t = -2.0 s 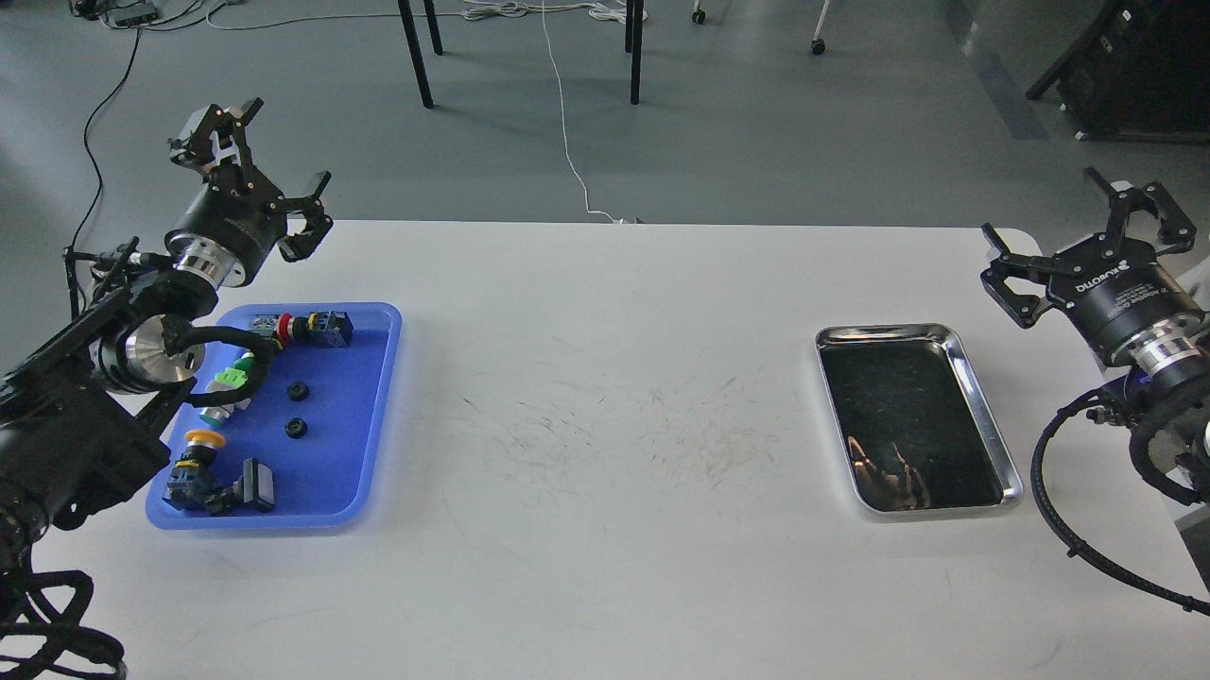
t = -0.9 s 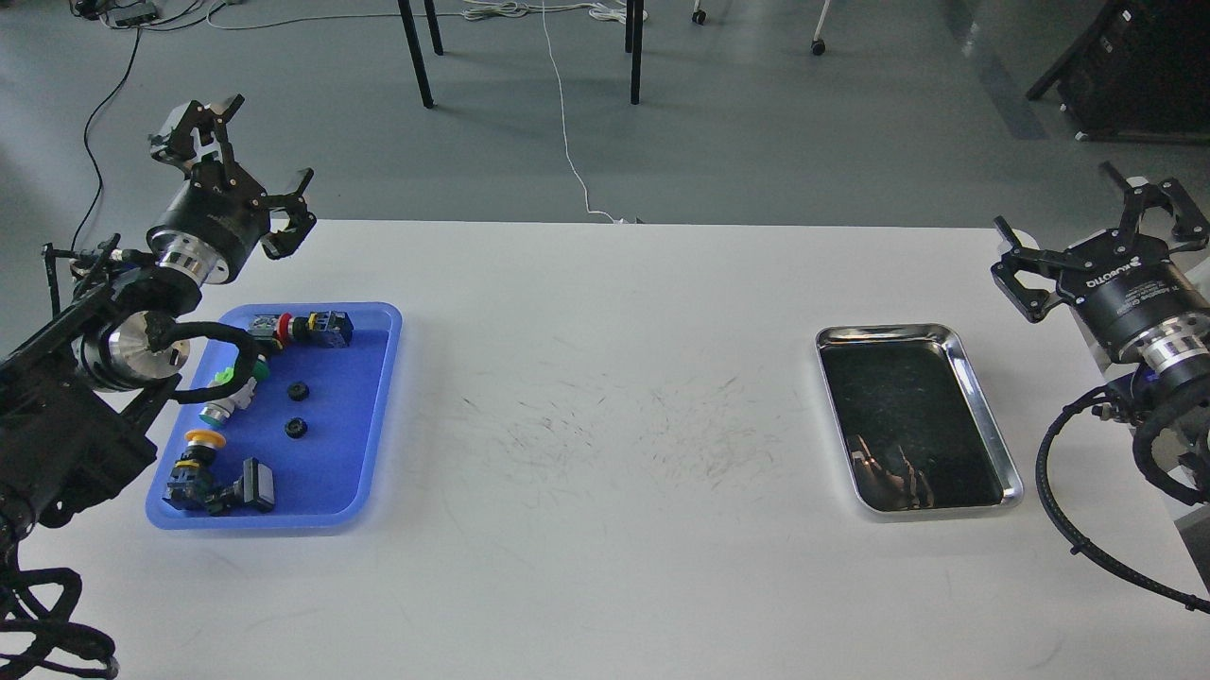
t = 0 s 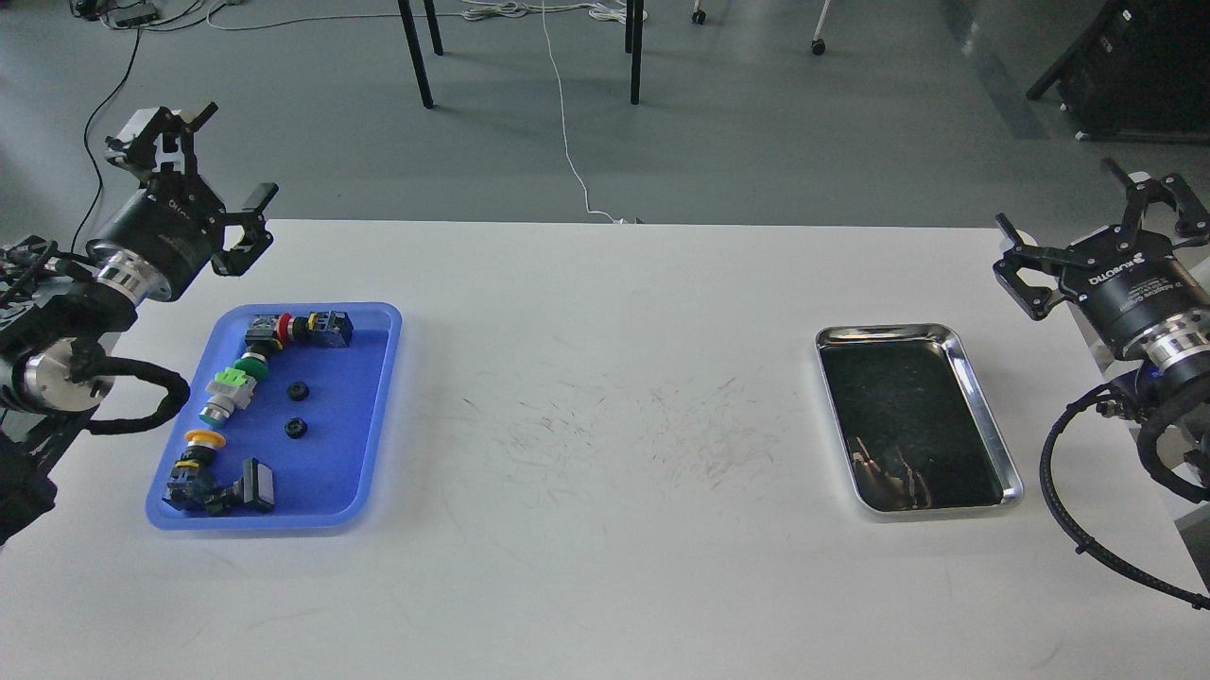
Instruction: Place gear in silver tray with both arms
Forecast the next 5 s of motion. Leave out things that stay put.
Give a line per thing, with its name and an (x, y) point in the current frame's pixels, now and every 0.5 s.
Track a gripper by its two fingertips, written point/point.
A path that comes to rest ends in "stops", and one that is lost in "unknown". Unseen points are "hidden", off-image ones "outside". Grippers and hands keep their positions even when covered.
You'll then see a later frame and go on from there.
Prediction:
small black gear: (299, 391) (299, 391) (299, 391) (299, 391) (299, 391) (299, 391) (299, 391) (299, 391) (301, 376) (302, 312) hidden
robot's left gripper: (205, 111)/(265, 184) (292, 286)/(258, 327) (333, 397)/(273, 372) (348, 394)/(296, 367) (339, 399)/(293, 379) (320, 398)/(281, 382) (315, 387)/(275, 372) (312, 395)/(290, 387) (307, 402)/(303, 400) (309, 285)/(305, 283) (493, 203)/(489, 201)
robot's right gripper: (1104, 163)/(1006, 214) (1113, 156)/(1014, 208) (1121, 143)/(1020, 197) (1120, 141)/(1019, 196) (1119, 143)/(1018, 197) (1115, 144)/(1016, 199) (1112, 146)/(1012, 200) (1108, 149)/(1010, 204) (1110, 154)/(1012, 208) (1114, 147)/(1015, 203) (1157, 135)/(1055, 196)

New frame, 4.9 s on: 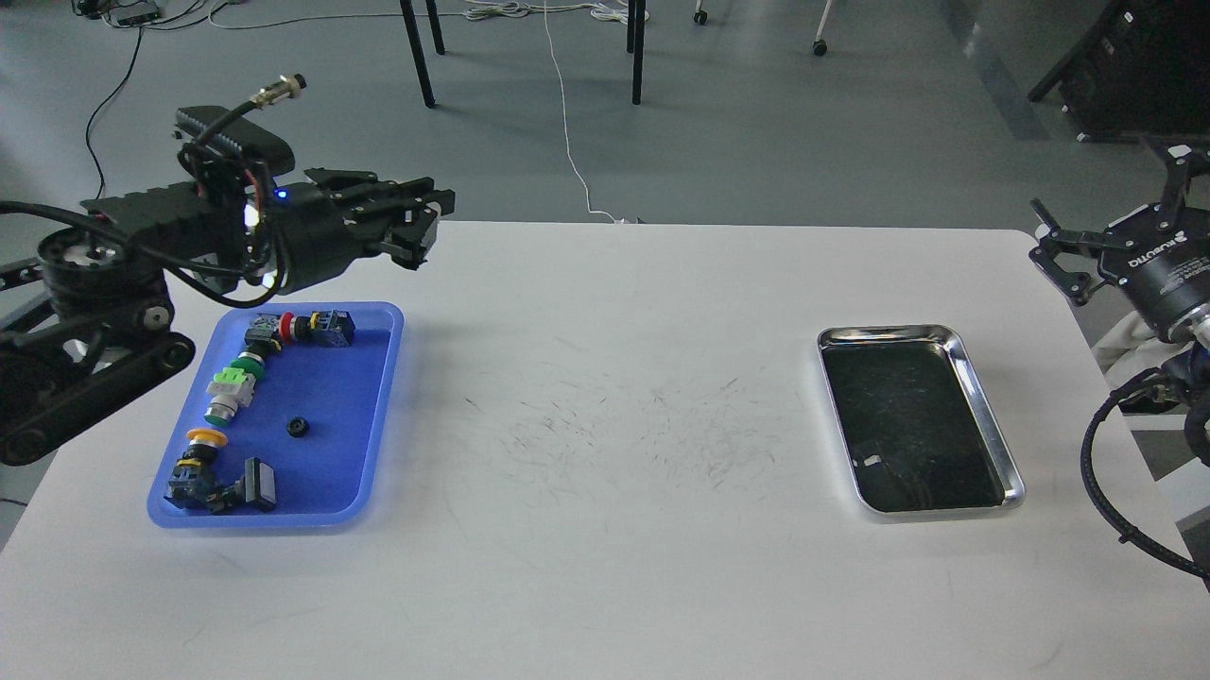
robot's left gripper: (441, 196)/(436, 194) (717, 312)/(713, 309) (710, 376)/(706, 372) (706, 434)/(699, 428) (730, 462)/(672, 418) (734, 243)/(667, 251) (348, 61)/(355, 139) (236, 114)/(274, 192) (199, 118)/(240, 196) (176, 127)/(217, 204) (167, 128)/(209, 206)
robot's right gripper: (1142, 138)/(1042, 198) (1208, 132)/(1103, 196) (1208, 136)/(1103, 199) (1195, 144)/(1092, 207) (1189, 148)/(1086, 211) (1173, 81)/(1070, 161) (959, 95)/(937, 193) (740, 303)/(803, 328) (664, 421)/(734, 411) (661, 452)/(729, 428) (684, 441)/(747, 417)

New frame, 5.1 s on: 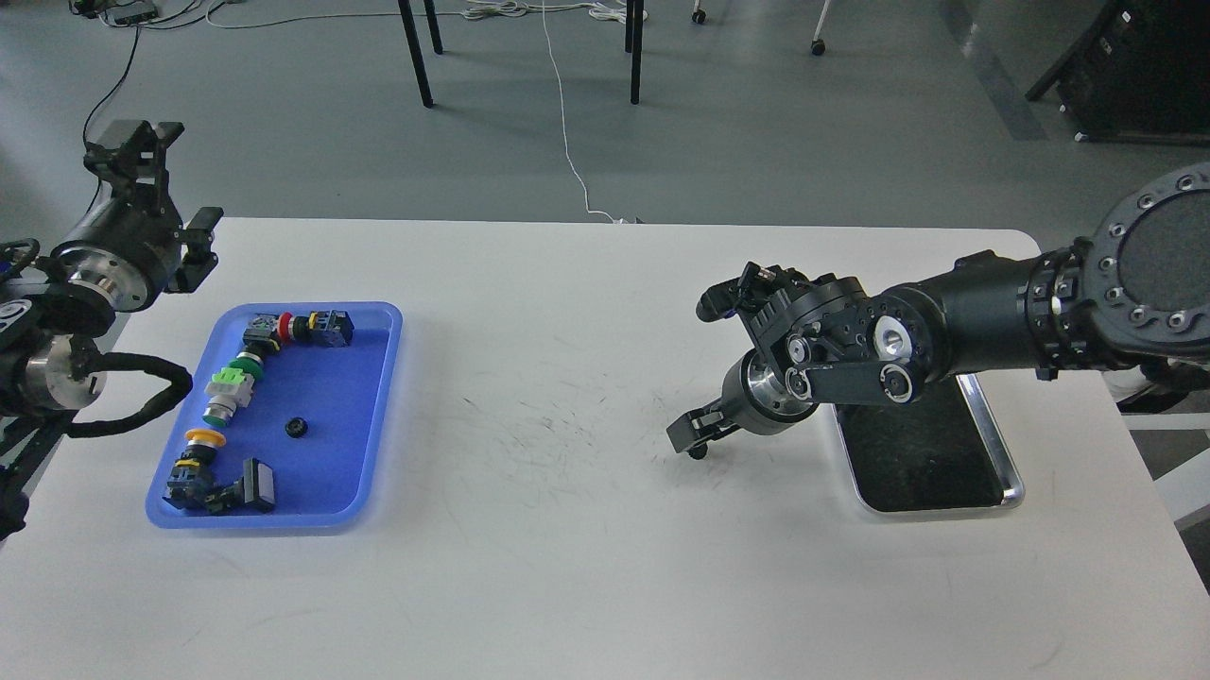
small black gear: (696, 448) (696, 448) (696, 448) (696, 448) (695, 446) (688, 433) hidden hidden (890, 395) stops
robot's left gripper: (167, 128)/(209, 205) (159, 123)/(202, 200) (155, 123)/(198, 200) (155, 124)/(198, 201) (155, 124)/(198, 202) (156, 125)/(199, 202) (158, 127)/(199, 204) (164, 133)/(204, 210) (162, 132)/(201, 209) (162, 132)/(202, 209) (125, 111)/(170, 190)
robot's right gripper: (687, 439)/(749, 415) (673, 447)/(737, 434) (681, 443)/(735, 432) (670, 452)/(719, 444) (697, 451)/(707, 450) (685, 426)/(687, 426) (827, 293)/(828, 293) (912, 390)/(913, 390) (890, 397)/(892, 397) (864, 390)/(929, 393) (894, 170)/(933, 224)

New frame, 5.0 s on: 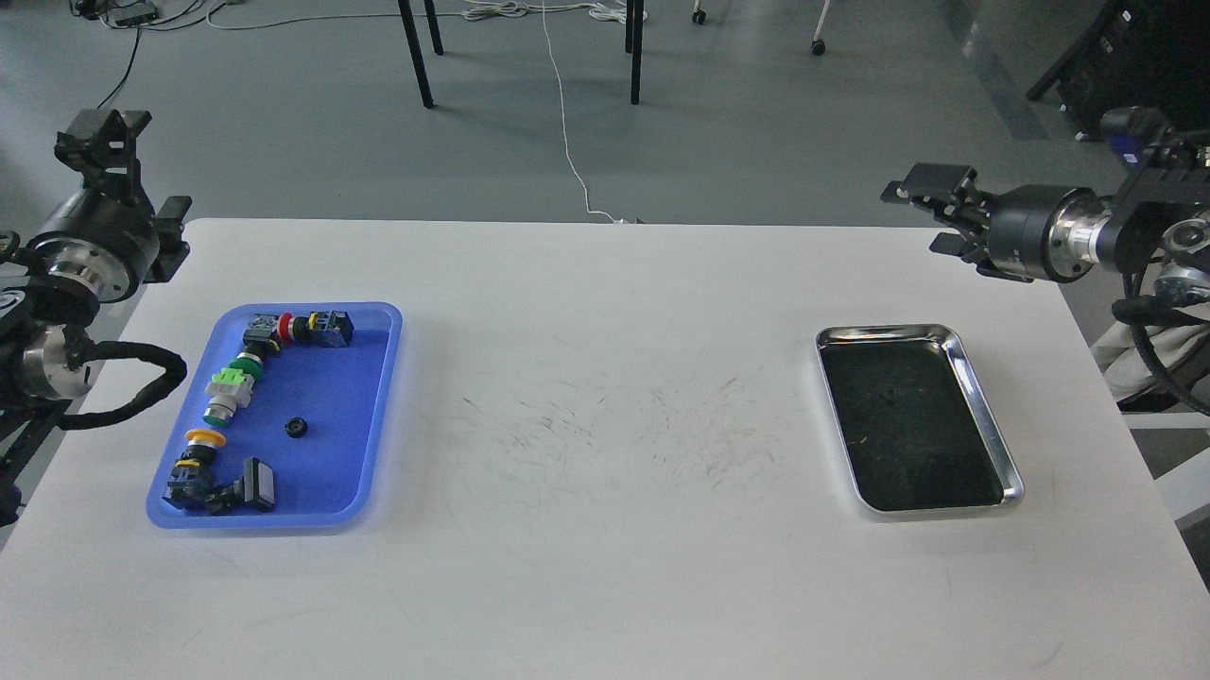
robot's left gripper: (141, 122)/(183, 200) (155, 22)/(189, 117) (313, 275)/(261, 305) (354, 413)/(292, 396) (341, 437)/(281, 407) (317, 435)/(268, 414) (301, 431)/(294, 428) (305, 355)/(300, 353) (526, 293)/(520, 290) (700, 408)/(695, 404) (714, 453)/(708, 448)
robot's right gripper: (886, 206)/(934, 249) outside/(1113, 119) (1080, 245)/(1010, 306) (989, 237)/(939, 308) (1005, 170)/(939, 242) (1000, 176)/(935, 248) (1000, 180)/(936, 252) (1001, 176)/(935, 247) (1078, 173)/(995, 233) (1101, 247)/(1015, 294) (1097, 243)/(1011, 291)

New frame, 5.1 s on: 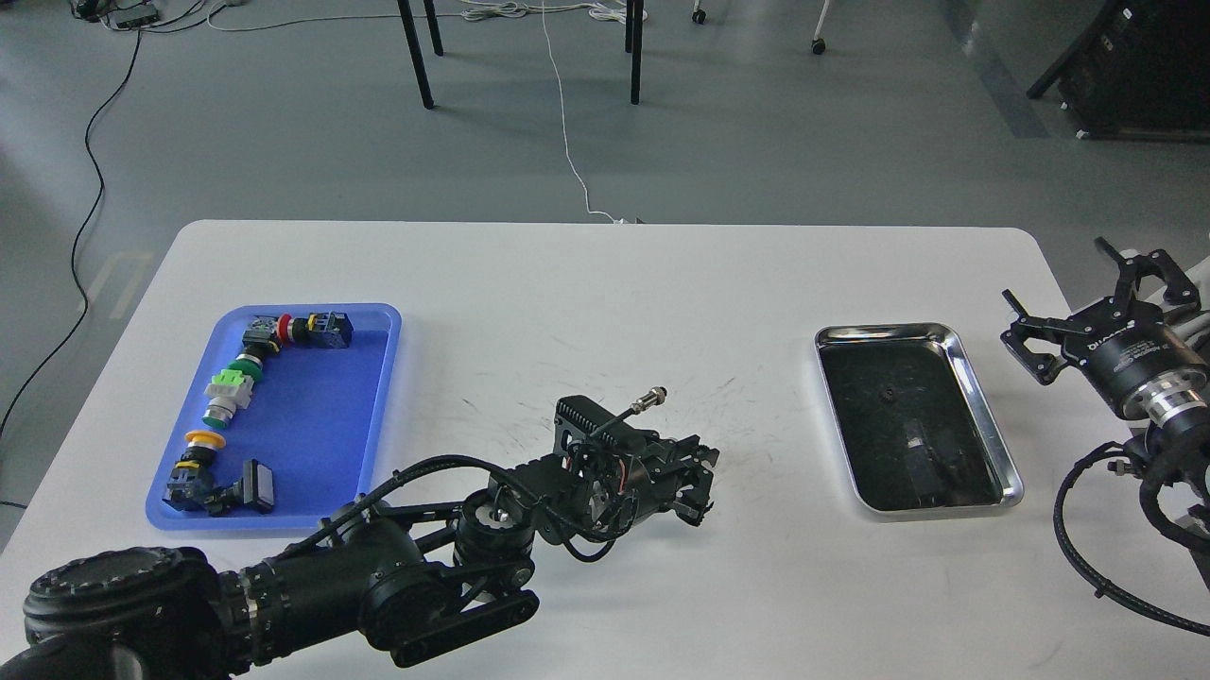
robot's left gripper: (711, 454)/(704, 449) (720, 460)/(710, 453) (747, 483)/(710, 461) (751, 375)/(686, 372) (512, 142)/(501, 209) (328, 139)/(352, 216) (300, 148)/(327, 225) (300, 147)/(327, 224) (285, 139)/(313, 216) stops
robot's right gripper: (1097, 242)/(1012, 290) (1099, 239)/(1013, 287) (1080, 229)/(997, 281) (991, 162)/(921, 234) (830, 170)/(839, 247) (688, 344)/(758, 345) (671, 456)/(739, 434) (679, 500)/(739, 468) (691, 492)/(744, 461) (709, 504)/(732, 490) (721, 484)/(722, 484)

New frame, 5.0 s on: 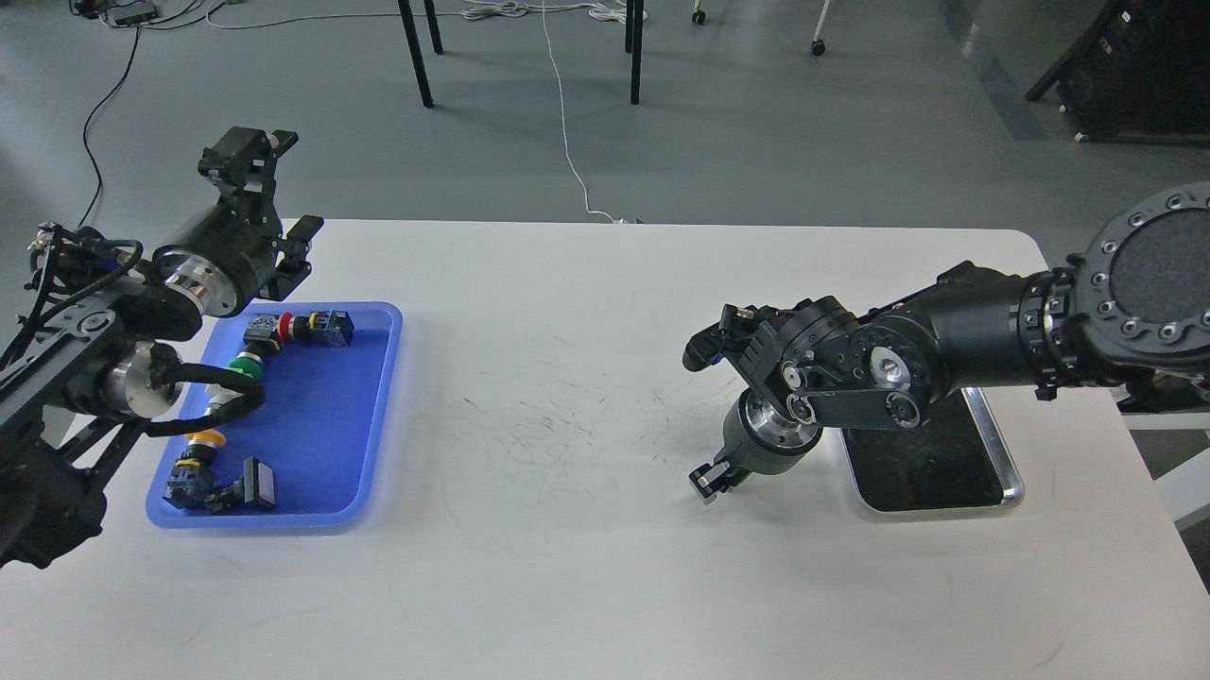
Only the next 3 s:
small black gear: (718, 482) (720, 453) hidden hidden (926, 461) stops
robot's left gripper: (284, 138)/(311, 215) (282, 135)/(309, 213) (292, 137)/(319, 214) (301, 137)/(327, 214) (299, 136)/(325, 213) (300, 134)/(325, 211) (278, 97)/(307, 177)
robot's right gripper: (721, 484)/(722, 483) (728, 447)/(729, 447) (881, 375)/(883, 375) (922, 478)/(932, 475) (888, 459)/(939, 450) (863, 253)/(925, 269) outside/(967, 28)

